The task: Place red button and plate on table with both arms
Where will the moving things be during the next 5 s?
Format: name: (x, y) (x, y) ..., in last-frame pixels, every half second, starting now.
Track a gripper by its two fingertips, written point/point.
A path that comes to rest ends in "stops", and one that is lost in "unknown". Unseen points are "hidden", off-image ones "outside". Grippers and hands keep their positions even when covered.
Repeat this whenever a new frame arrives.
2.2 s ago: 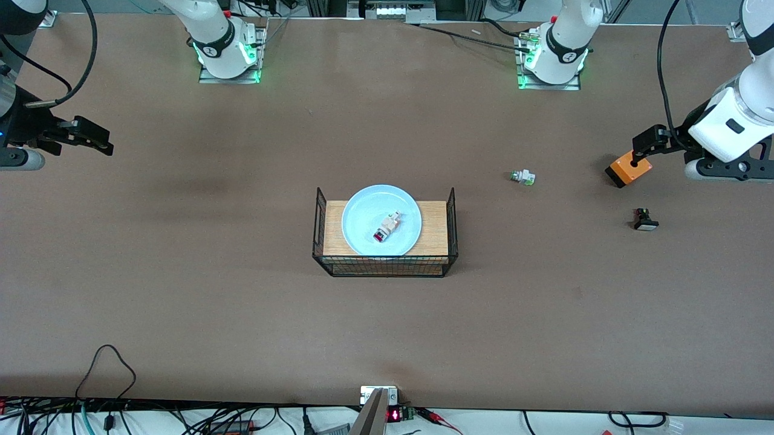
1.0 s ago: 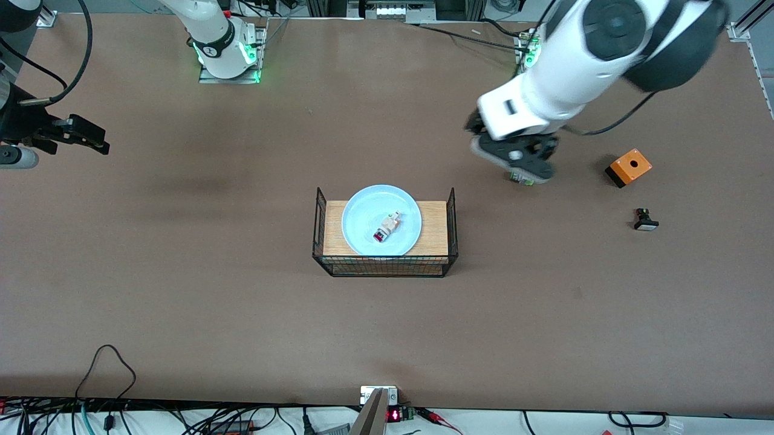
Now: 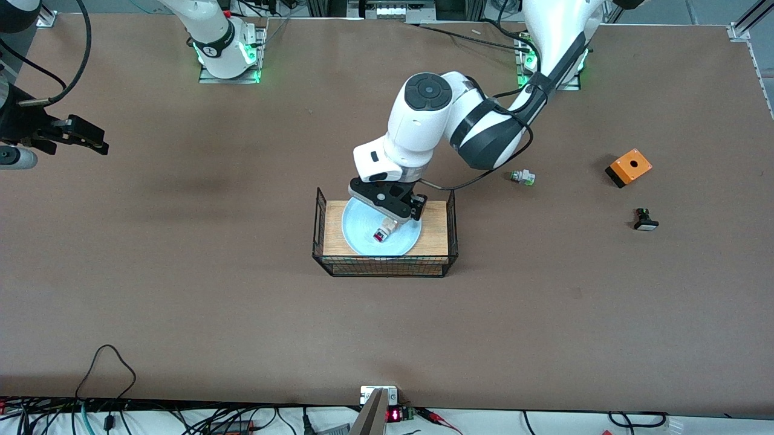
red push button with white body: (387, 227) (387, 227) (383, 227) (394, 210) (516, 196) (584, 220) (596, 232) (582, 234) stops
robot's left gripper: (367, 201)/(401, 220) (375, 211)/(406, 229) (381, 216)/(392, 223) (392, 195)/(405, 201) (515, 176)/(532, 178) (583, 201)/(598, 203) (590, 219)/(602, 222) (576, 227)/(587, 229) (579, 219)/(608, 225) (587, 180)/(630, 185) (615, 188)/(663, 187)
robot's right gripper: (56, 150)/(104, 151) (56, 152)/(104, 152) (56, 153)/(104, 153) (55, 153)/(103, 153) (56, 153)/(104, 153) (55, 153)/(103, 154) (118, 151)/(160, 161) (258, 158)/(291, 178) (320, 178)/(345, 205) (341, 190)/(363, 216) (349, 197)/(361, 211)

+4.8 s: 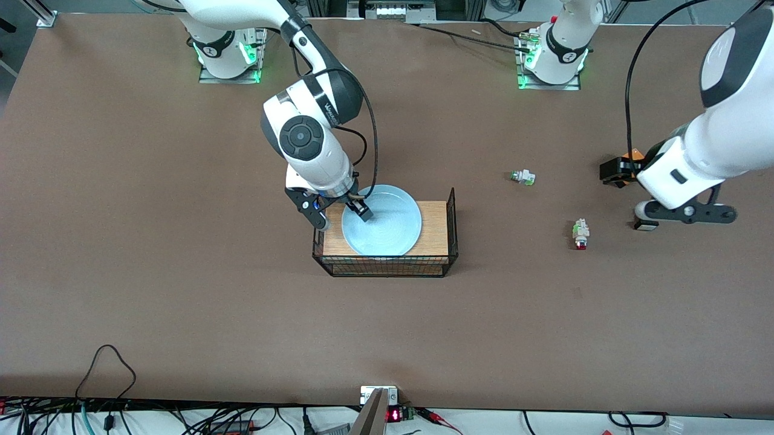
light blue plate: (381, 220) (380, 220) (370, 218) (341, 209) (305, 201) (230, 206) (187, 206) (195, 204) (204, 208) stops
robot's left gripper: (605, 179)/(653, 182) (619, 173)/(666, 171) (617, 159)/(664, 158) (614, 156)/(661, 155) stops
robot's right gripper: (343, 192)/(364, 215) (350, 204)/(354, 208) (356, 193)/(357, 194) (342, 164)/(342, 165) (266, 180)/(267, 180) (189, 196)/(190, 196) (143, 204)/(144, 204) (162, 207)/(163, 207) (164, 210)/(168, 210) (149, 207)/(176, 206) (144, 192)/(180, 193)

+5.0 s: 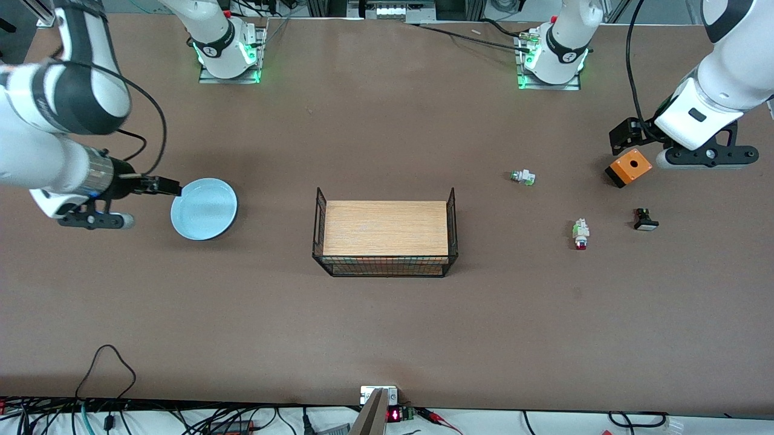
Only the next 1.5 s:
robot's right gripper: (140, 189)/(177, 191) (78, 179)/(124, 183) (44, 177)/(90, 182) (48, 157)/(94, 160)

